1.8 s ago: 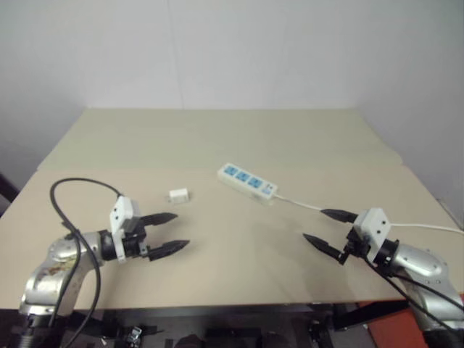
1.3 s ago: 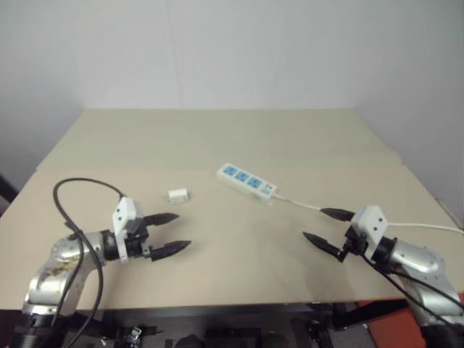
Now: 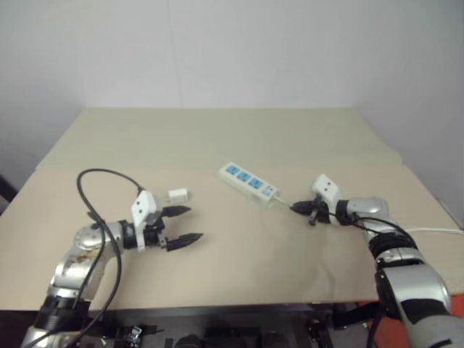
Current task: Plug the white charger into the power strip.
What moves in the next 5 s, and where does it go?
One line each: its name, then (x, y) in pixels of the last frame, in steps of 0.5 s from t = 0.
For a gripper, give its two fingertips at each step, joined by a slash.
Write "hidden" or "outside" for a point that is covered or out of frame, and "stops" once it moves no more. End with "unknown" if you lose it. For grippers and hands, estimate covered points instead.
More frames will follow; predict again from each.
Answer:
white power strip with blue sockets: (249, 183) (251, 192) (254, 201) (255, 208) (255, 208) (254, 209) (239, 236) (232, 234) (226, 233) stops
white charger: (178, 196) (178, 196) (178, 196) (178, 196) (178, 196) (178, 196) (178, 196) (174, 196) (170, 196) stops
left gripper: (191, 209)/(204, 233) (192, 209)/(204, 234) (193, 209)/(204, 235) (193, 210)/(204, 236) (192, 210)/(203, 237) (191, 212)/(203, 239) (201, 175)/(210, 203) (195, 187)/(185, 199) (188, 199)/(160, 195) (186, 204)/(155, 195) (185, 202)/(164, 195)
right gripper: (291, 206)/(289, 208) (292, 211)/(284, 217) (293, 216)/(279, 227) (291, 219)/(273, 233) (281, 216)/(263, 231) (276, 214)/(259, 226) (266, 230)/(257, 255) (259, 227)/(251, 253) (253, 225)/(245, 251) stops

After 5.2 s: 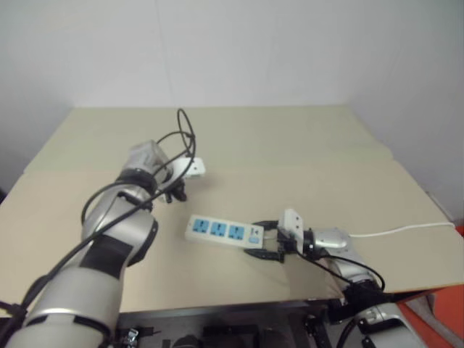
white charger: (168, 195) (192, 194) (217, 192) (228, 213) (237, 225) (241, 230) (239, 232) (238, 232) (234, 234) stops
left gripper: (185, 200)/(170, 195) (205, 188)/(198, 190) (225, 175)/(225, 185) (238, 198)/(238, 208) (248, 212)/(247, 221) (252, 218)/(251, 228) (249, 221)/(248, 230) (249, 221)/(249, 230) (244, 224)/(243, 233) (244, 227)/(242, 236) (238, 223)/(235, 237)

